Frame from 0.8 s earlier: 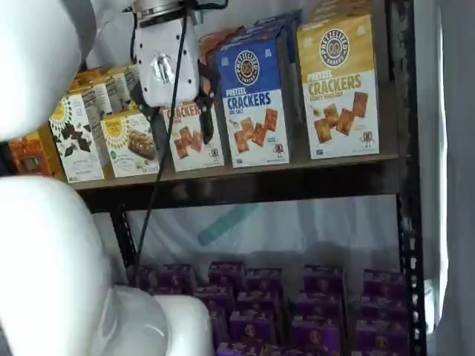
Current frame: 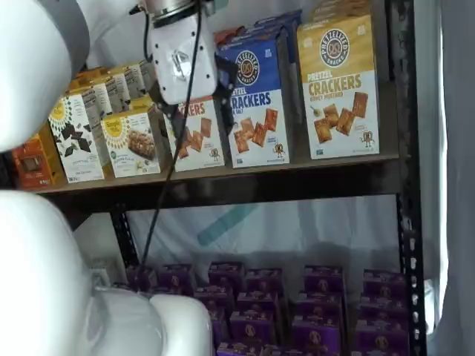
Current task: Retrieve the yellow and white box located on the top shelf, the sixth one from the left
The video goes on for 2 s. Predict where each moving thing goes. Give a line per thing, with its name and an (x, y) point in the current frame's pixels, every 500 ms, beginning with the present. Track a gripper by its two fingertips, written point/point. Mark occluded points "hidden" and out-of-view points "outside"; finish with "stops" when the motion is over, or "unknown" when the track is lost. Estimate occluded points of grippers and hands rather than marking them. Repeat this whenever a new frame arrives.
gripper: (186, 139)/(228, 131) (217, 131)/(260, 120) (240, 119)/(283, 107) (261, 104)/(304, 91) (272, 94)/(316, 79)

